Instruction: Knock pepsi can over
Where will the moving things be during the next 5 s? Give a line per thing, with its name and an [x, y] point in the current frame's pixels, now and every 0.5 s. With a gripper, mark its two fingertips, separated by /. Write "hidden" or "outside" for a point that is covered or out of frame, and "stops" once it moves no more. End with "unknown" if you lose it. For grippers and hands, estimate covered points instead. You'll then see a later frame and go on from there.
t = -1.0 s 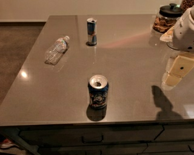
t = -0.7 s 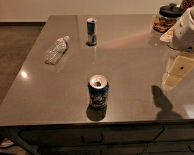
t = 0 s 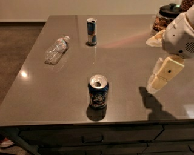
dark blue Pepsi can: [98, 92] [98, 92] [98, 92] [98, 92] [98, 92] [97, 88] [101, 79] [108, 68] [115, 59] [116, 61] [118, 64]
robot gripper: [150, 91]/[147, 43] [129, 98]/[128, 51] [115, 104]/[115, 58] [105, 110]/[105, 64] [96, 110]/[97, 71] [92, 100]/[93, 77] [97, 88]/[98, 68] [104, 76]/[105, 58] [110, 67]/[111, 50] [114, 70]/[114, 53] [117, 74]/[116, 56]

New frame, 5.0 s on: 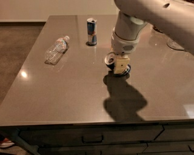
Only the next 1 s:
dark blue Pepsi can: [118, 64] [117, 66] [115, 70]
robot gripper: [117, 74]/[116, 56] [117, 77]/[114, 56] [120, 83]/[109, 53]

